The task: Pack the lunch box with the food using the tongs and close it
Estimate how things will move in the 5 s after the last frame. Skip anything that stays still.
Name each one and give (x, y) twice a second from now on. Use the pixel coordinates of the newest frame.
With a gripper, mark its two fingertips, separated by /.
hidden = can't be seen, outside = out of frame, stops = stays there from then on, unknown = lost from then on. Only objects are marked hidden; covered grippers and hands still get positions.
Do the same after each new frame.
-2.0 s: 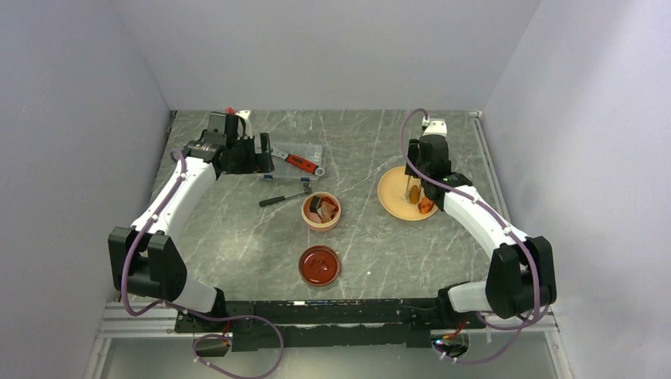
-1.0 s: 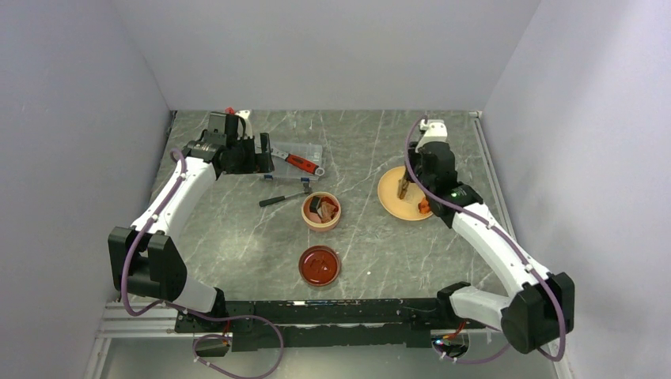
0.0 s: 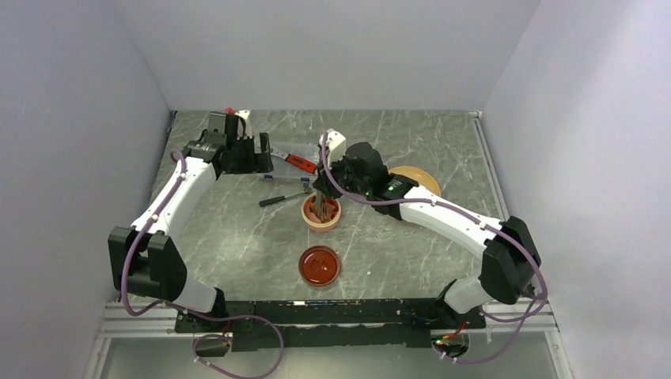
metal tongs: (320, 197) (317, 199) (317, 199) (358, 183) (413, 185) (421, 189) (422, 191) (424, 191) (423, 187) (381, 179) (320, 195)
orange food piece: hidden hidden hidden hidden (426, 205) (426, 205) (426, 205) (426, 205) (421, 200) (379, 190) (323, 207)
robot's right gripper: (314, 184)/(318, 180) (306, 186)/(312, 181) (305, 186)/(312, 179) (352, 160)/(362, 157) (419, 157)/(431, 159) (428, 165)/(440, 168) (428, 166)/(440, 170) (429, 167)/(440, 171) (430, 164)/(439, 167) (380, 156)/(390, 156) (311, 173)/(320, 168)

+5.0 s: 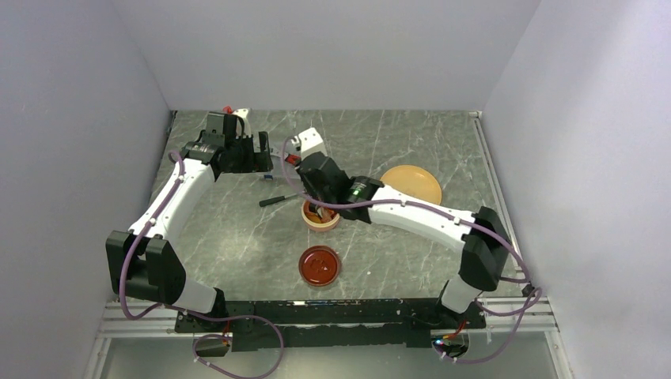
metal tongs: (315, 197) (313, 198) (312, 199) (311, 198) (312, 194) (354, 197) (368, 233) stops
robot's left gripper: (245, 167)/(272, 166) (245, 167)/(272, 166) (245, 167)/(272, 166) (245, 167)/(272, 166) (245, 167)/(272, 166) (245, 166)/(272, 164) (252, 174)/(280, 174) (276, 231)/(302, 232) (293, 262)/(316, 265) (296, 263)/(314, 266) (298, 268)/(300, 268)
robot's right gripper: (309, 175)/(318, 170) (299, 184)/(310, 177) (299, 183)/(311, 176) (303, 180)/(314, 174) (302, 178)/(314, 173) (350, 180)/(361, 177) (357, 222)/(367, 218) (358, 223)/(370, 220) (358, 223)/(376, 220) (356, 221)/(380, 217) (360, 216)/(381, 213)

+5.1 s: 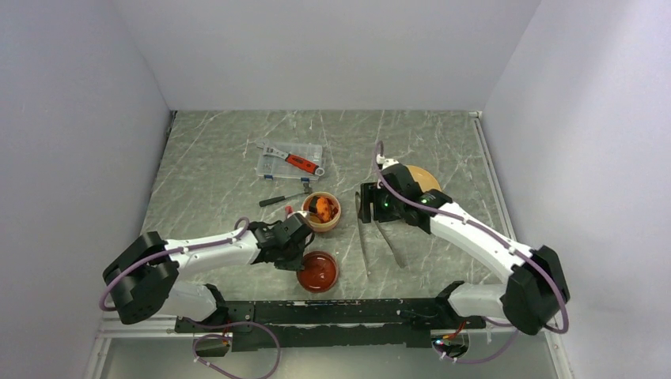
round red-brown lid: (317, 271) (334, 244) (332, 235) (327, 232) (326, 227) (326, 227) (324, 229) (319, 237) (318, 248) (319, 253) (317, 237)
robot's left gripper: (299, 268)/(299, 268) (317, 243)/(317, 243) (322, 233)/(322, 233) (319, 236)/(319, 236) (320, 232)/(320, 232) (320, 232)/(320, 232) (318, 235)/(318, 235) (314, 243)/(314, 243) (313, 255)/(313, 255) (313, 261)/(313, 261) (294, 209)/(311, 206)
robot's right gripper: (360, 215)/(380, 212) (351, 213)/(366, 211) (356, 223)/(363, 207) (347, 237)/(347, 218) (326, 246)/(325, 229) (331, 240)/(330, 223) (342, 219)/(346, 202) (335, 221)/(337, 206) (333, 240)/(329, 214) (333, 248)/(332, 244) (336, 233)/(336, 227)

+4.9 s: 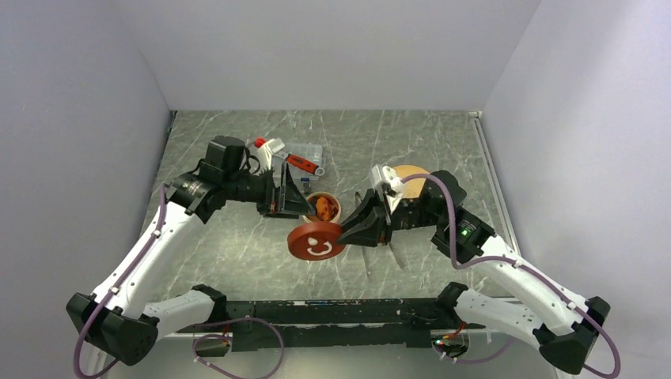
round red-brown lid: (317, 241) (322, 205) (316, 202) (317, 203) (320, 205) (322, 206) stops
robot's left gripper: (300, 216)/(314, 212) (260, 193)/(287, 190) (271, 199)/(291, 194) (280, 204)/(295, 200) (293, 207)/(305, 203) (300, 206)/(311, 204) (298, 206)/(312, 204) (299, 205)/(313, 204) (300, 205)/(313, 204) (304, 207)/(315, 205) (306, 208)/(316, 206)
robot's right gripper: (335, 237)/(334, 231) (336, 202)/(338, 201) (326, 196)/(329, 198) (326, 195)/(329, 197) (331, 198)/(333, 200) (333, 200)/(341, 207) (341, 199)/(354, 205) (339, 205)/(352, 207) (342, 207)/(354, 210) (335, 206)/(346, 209) (334, 205)/(344, 206)

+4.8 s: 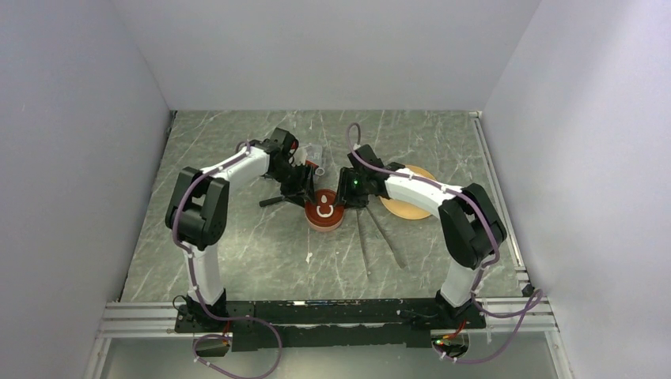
round red-brown lid: (324, 208) (324, 209) (333, 221) (333, 224) (332, 224) (329, 224) stops
round tan lunch box: (324, 211) (324, 212) (333, 224) (333, 227) (332, 227) (329, 227) stops
robot's left gripper: (306, 207)/(316, 206) (306, 209)/(316, 208) (309, 219)/(322, 221) (306, 219)/(318, 220) (312, 224)/(318, 224) (302, 218)/(316, 219) (302, 215)/(316, 216) (311, 215)/(319, 215) (313, 214)/(320, 213) (297, 200)/(322, 201) (226, 172)/(256, 166)
robot's right gripper: (334, 205)/(344, 207) (338, 210)/(345, 211) (349, 219)/(360, 220) (336, 210)/(352, 208) (335, 211)/(347, 211) (342, 213)/(353, 213) (337, 210)/(349, 209) (339, 213)/(342, 212) (339, 211)/(342, 211) (339, 200)/(360, 200) (396, 179)/(424, 185)

